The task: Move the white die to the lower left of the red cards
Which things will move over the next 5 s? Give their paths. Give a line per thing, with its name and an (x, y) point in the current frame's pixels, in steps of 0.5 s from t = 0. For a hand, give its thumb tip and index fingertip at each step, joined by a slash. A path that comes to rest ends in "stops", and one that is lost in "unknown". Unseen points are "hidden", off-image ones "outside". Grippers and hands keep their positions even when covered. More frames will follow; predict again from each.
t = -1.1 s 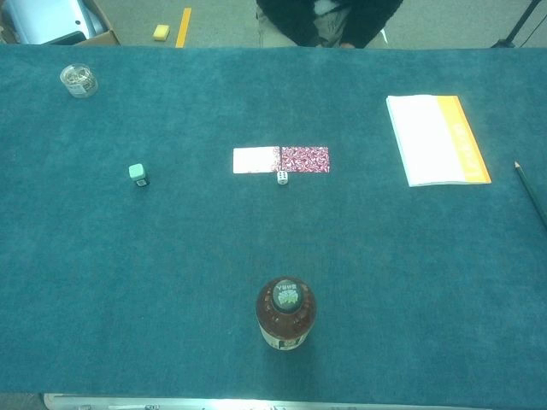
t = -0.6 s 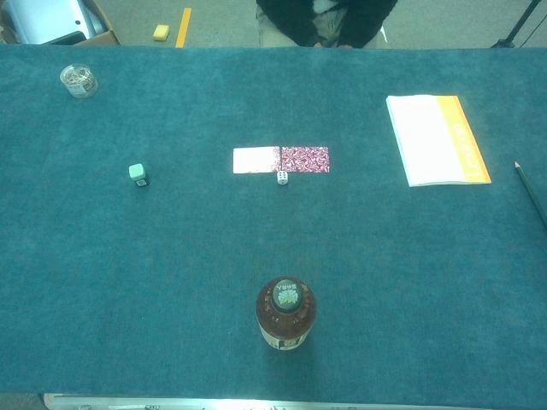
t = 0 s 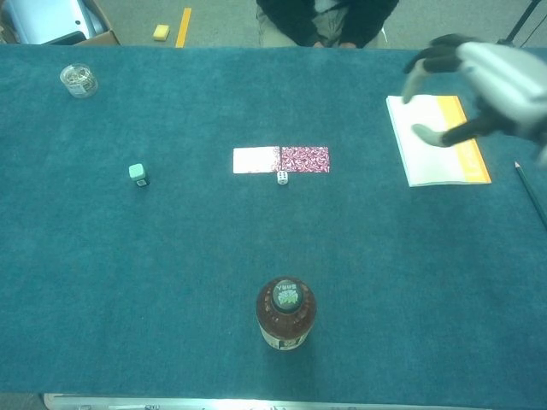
white die: (282, 178) (282, 178) (282, 178) (282, 178) (282, 178) (282, 175) (292, 156) (291, 156) (275, 170) (221, 200) (215, 209)
robot hand: (415, 128)/(405, 101) (333, 145)/(324, 121) (293, 173)/(285, 150) (282, 184)/(275, 166) (283, 184)/(279, 170) (282, 182)/(279, 170) (291, 164)/(288, 151) (302, 145)/(293, 109) (308, 130)/(287, 55) (373, 105)/(356, 16) (489, 126)/(480, 48)

